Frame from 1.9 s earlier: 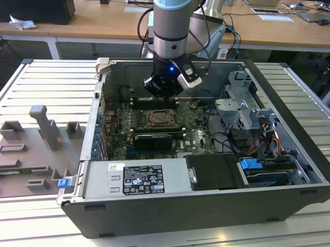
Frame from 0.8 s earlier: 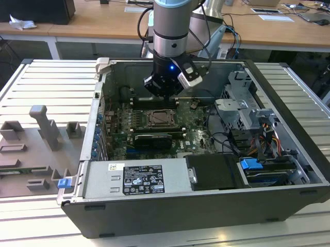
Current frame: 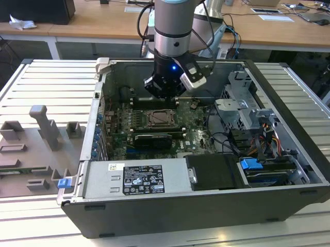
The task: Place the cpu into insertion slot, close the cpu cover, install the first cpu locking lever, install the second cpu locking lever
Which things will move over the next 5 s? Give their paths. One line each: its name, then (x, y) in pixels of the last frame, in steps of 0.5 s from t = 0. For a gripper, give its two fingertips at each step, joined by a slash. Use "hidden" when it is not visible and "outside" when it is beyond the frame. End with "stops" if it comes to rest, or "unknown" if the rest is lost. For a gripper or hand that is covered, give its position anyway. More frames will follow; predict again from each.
gripper: (166, 104)/(166, 104) (167, 109)/(167, 109) (168, 110)/(167, 110) (168, 112)/(168, 112) (168, 113)/(168, 113) (168, 114)/(168, 114) (167, 116)/(167, 116) (167, 118)/(167, 118) (167, 118)/(167, 118) (164, 119)/(164, 119) (161, 119)/(161, 119)

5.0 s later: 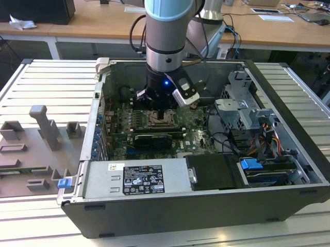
gripper: (161, 119)/(161, 119) (160, 121)/(160, 121) (158, 122)/(158, 122) (156, 124)/(156, 124) (154, 127)/(154, 127) (153, 127)/(153, 128) (152, 127)/(152, 127) (150, 128)/(150, 128) stops

